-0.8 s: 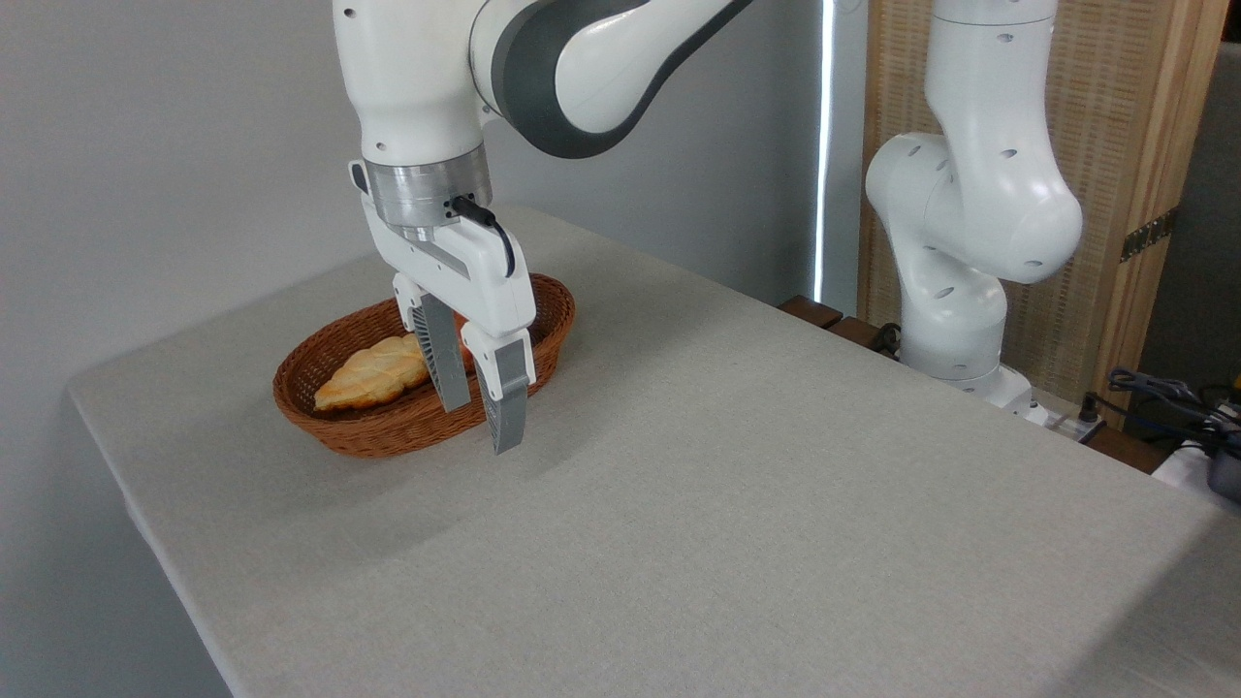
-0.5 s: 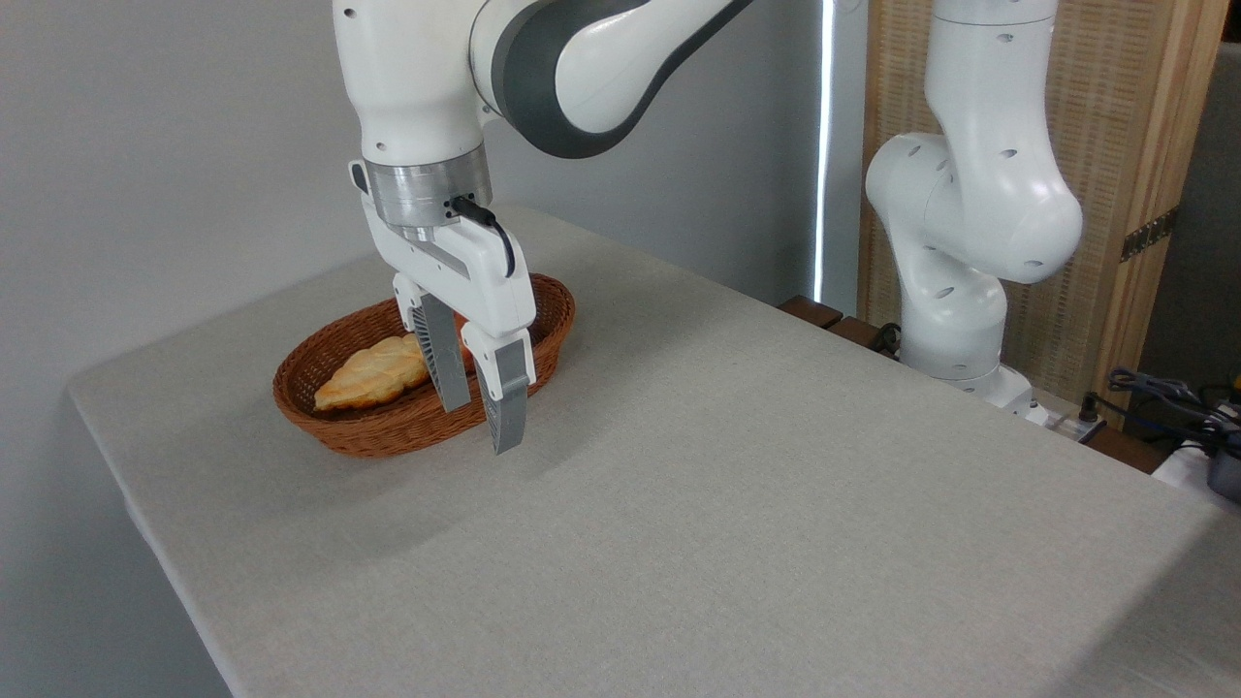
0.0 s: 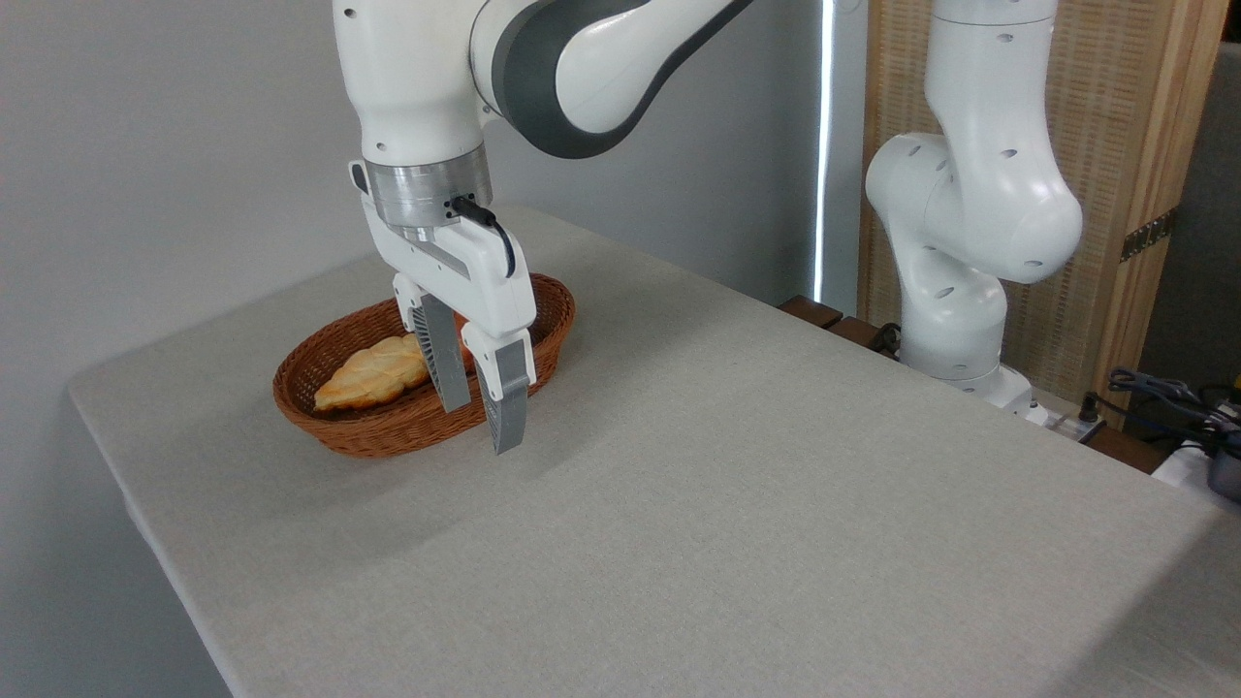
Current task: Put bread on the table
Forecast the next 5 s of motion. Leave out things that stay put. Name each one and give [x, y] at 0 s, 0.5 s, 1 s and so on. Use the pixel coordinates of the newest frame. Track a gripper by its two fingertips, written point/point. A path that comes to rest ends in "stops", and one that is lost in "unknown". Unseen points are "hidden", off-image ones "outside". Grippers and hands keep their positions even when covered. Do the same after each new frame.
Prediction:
round orange bread roll: [456, 341] [456, 341] [456, 341] [456, 341] [456, 341] [458, 341] [462, 339] [454, 332] [446, 325] [446, 352] [472, 416]
robot gripper: [506, 448]/[456, 405] [506, 448]/[456, 405] [482, 418]/[433, 373] [460, 371]/[417, 325] [456, 332]/[424, 289] [469, 349]/[444, 308] [475, 361]/[454, 322] [465, 347]/[448, 315] [456, 332]/[441, 308] [463, 359]/[436, 331] [495, 425]/[461, 395]

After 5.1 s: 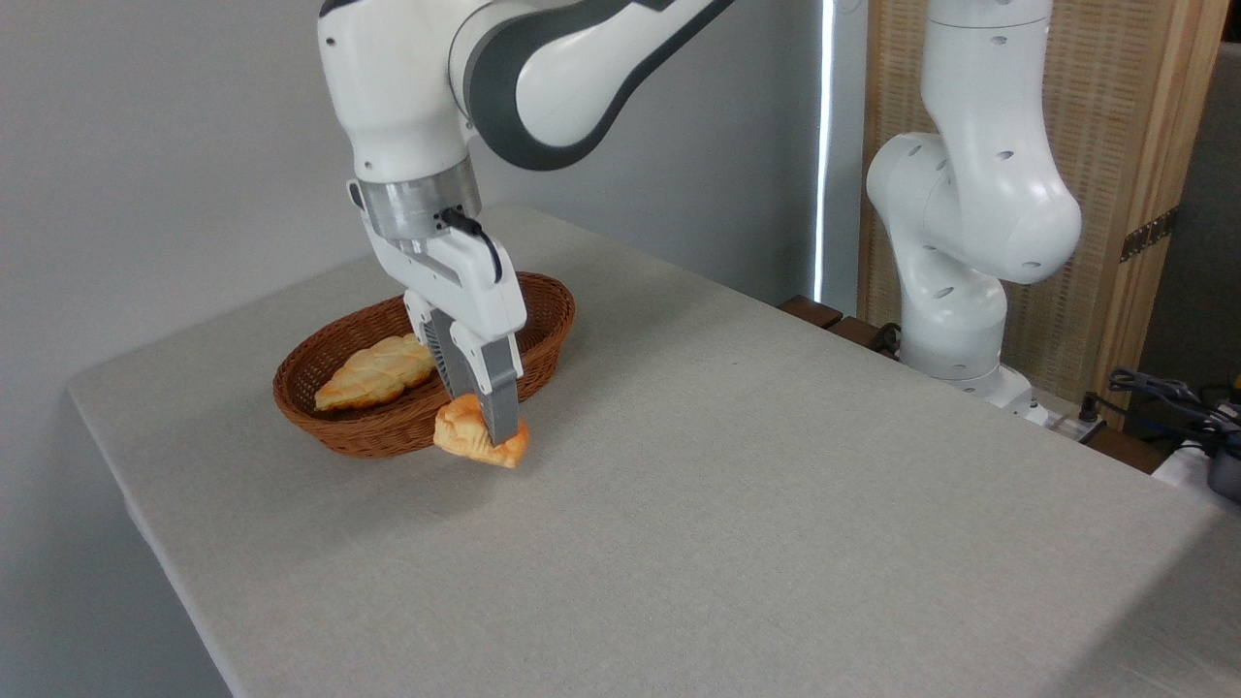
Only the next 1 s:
round orange bread roll: [479, 430] [461, 471] [455, 492]
robot gripper: [502, 440]/[467, 409] [511, 454]/[466, 417] [479, 432]/[430, 393]

